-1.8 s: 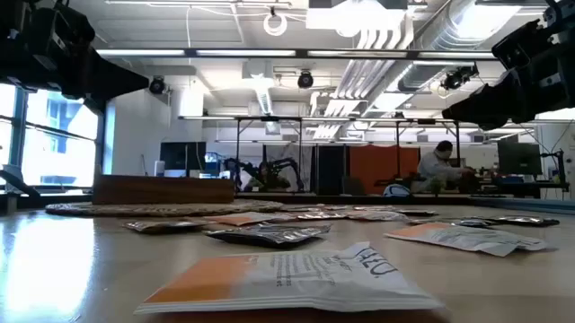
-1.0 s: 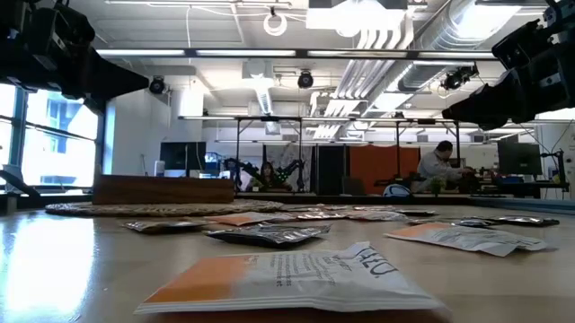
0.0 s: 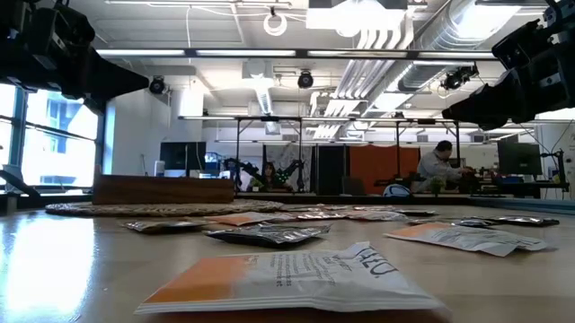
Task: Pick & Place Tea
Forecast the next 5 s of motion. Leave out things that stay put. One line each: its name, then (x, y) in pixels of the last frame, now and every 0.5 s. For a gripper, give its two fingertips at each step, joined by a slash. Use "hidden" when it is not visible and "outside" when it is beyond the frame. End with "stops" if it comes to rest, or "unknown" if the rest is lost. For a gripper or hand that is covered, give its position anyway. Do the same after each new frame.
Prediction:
robot's left gripper: (149, 81)/(149, 81) (149, 81)/(149, 81) (149, 81)/(149, 81) (149, 81)/(149, 81) (149, 81)/(149, 81) (149, 81)/(149, 81) (150, 83)/(150, 83) (153, 65)/(153, 65) (152, 50)/(152, 50) outside (144, 12)/(141, 3)
robot's right gripper: (452, 111)/(444, 115) (452, 111)/(444, 115) (452, 111)/(444, 115) (452, 111)/(444, 115) (452, 111)/(444, 115) (452, 110)/(444, 114) (443, 109)/(439, 112) (431, 86)/(434, 92) (394, 99)/(399, 103) (380, 159)/(388, 160) (382, 195)/(391, 197)

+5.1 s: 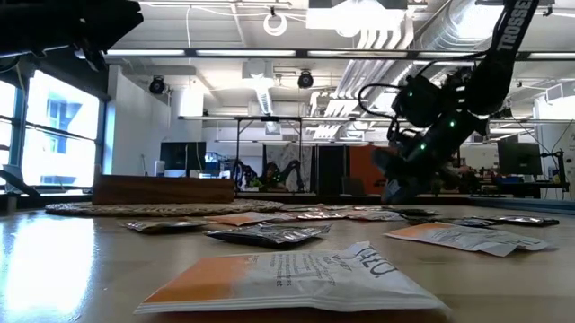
robot's right gripper: (383, 201)/(393, 202) (383, 206)/(392, 208) (385, 211)/(393, 214) (383, 204)/(392, 207) (388, 199)/(397, 202) (376, 207)/(386, 211) (379, 205)/(388, 208) (371, 168)/(371, 167) (385, 215)/(390, 211) (378, 195)/(383, 194) (382, 213)/(388, 212)

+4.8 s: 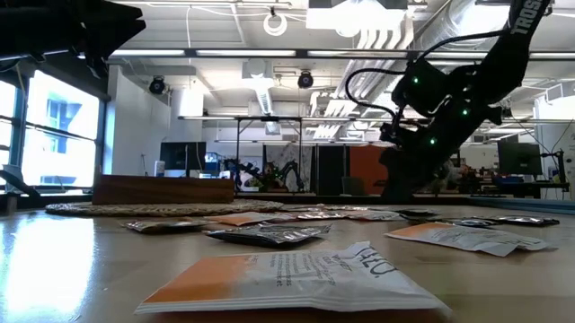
robot's left gripper: (147, 20)/(143, 9) (147, 20)/(143, 9) (147, 20)/(143, 10) (147, 20)/(143, 10) (147, 20)/(143, 9) (147, 20)/(143, 9) (148, 23)/(144, 12) (179, 51)/(179, 42) (256, 103)/(263, 97) (311, 170)/(319, 166) (321, 182)/(329, 181)
robot's right gripper: (381, 204)/(387, 203) (386, 218)/(387, 218) (377, 189)/(377, 189) (387, 197)/(390, 196) (382, 209)/(393, 210) (383, 209)/(390, 209) (382, 207)/(386, 207) (380, 206)/(385, 207) (379, 206)/(384, 206) (374, 204)/(381, 207) (377, 206)/(385, 210)

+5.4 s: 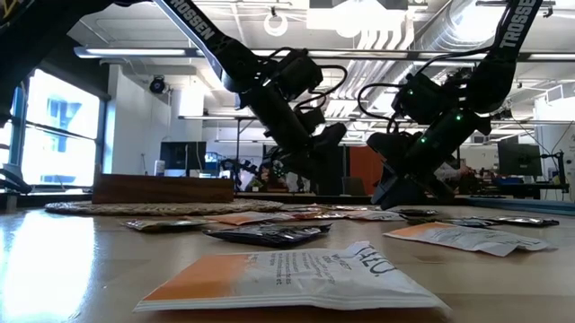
red and yellow tea packet: (354, 208) (354, 208) (354, 208) (354, 208) (354, 208) (354, 208) (356, 208) (359, 208) (362, 208) (360, 201) (343, 139)
robot's left gripper: (323, 182)/(332, 181) (326, 183)/(335, 181) (353, 154)/(361, 150) (350, 193)/(359, 191) (341, 197)/(350, 197) (334, 188)/(343, 189) (346, 193)/(355, 192) (368, 209)/(377, 207) (370, 208)/(379, 205) (348, 128)/(349, 128) (269, 26)/(270, 24)
robot's right gripper: (376, 205)/(384, 210) (375, 205)/(383, 210) (375, 205)/(383, 210) (378, 207)/(386, 212) (379, 208)/(387, 212) (378, 207)/(386, 212) (374, 204)/(382, 210) (381, 210)/(388, 214) (384, 211)/(385, 212) (376, 192)/(376, 192) (354, 122)/(354, 122)

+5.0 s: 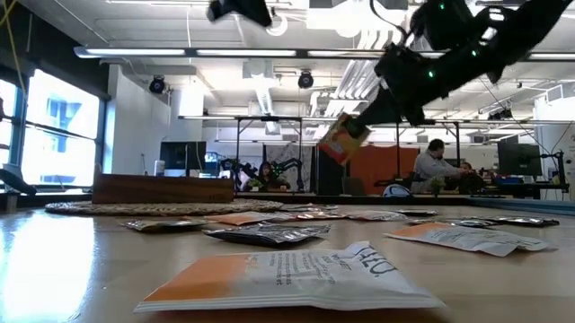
red and yellow tea packet: (343, 139) (267, 123) (217, 145) (215, 173) (211, 184) stops
robot's left gripper: (269, 26)/(270, 24) outside outside outside outside outside (161, 6)/(162, 5) (171, 40)/(172, 40) (191, 78)/(192, 78) (202, 81)/(203, 81) (200, 82)/(201, 81)
robot's right gripper: (354, 122)/(354, 122) (267, 103)/(267, 103) (224, 138)/(224, 138) (222, 144)/(223, 144) (231, 141)/(233, 134) (276, 55)/(276, 56) (327, 95)/(323, 99) (324, 166)/(325, 165) (328, 188)/(331, 188) (332, 206)/(336, 205) (335, 214)/(335, 213)

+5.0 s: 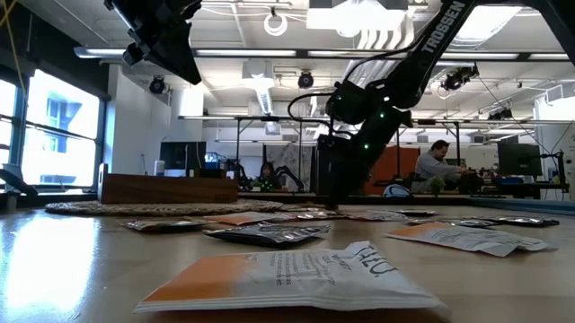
red and yellow tea packet: (308, 207) (308, 207) (308, 207) (308, 207) (304, 205) (301, 203) (285, 186) (250, 146) (223, 135) (216, 156) (217, 156)
robot's right gripper: (335, 214)/(335, 213) (319, 178)/(319, 178) (325, 181)/(325, 180) (331, 195)/(332, 198) (323, 215)/(325, 217) (316, 206)/(317, 207) (308, 188)/(308, 188) (274, 145)/(274, 145) (233, 118)/(233, 118) (235, 136)/(235, 136) (230, 145)/(230, 145)

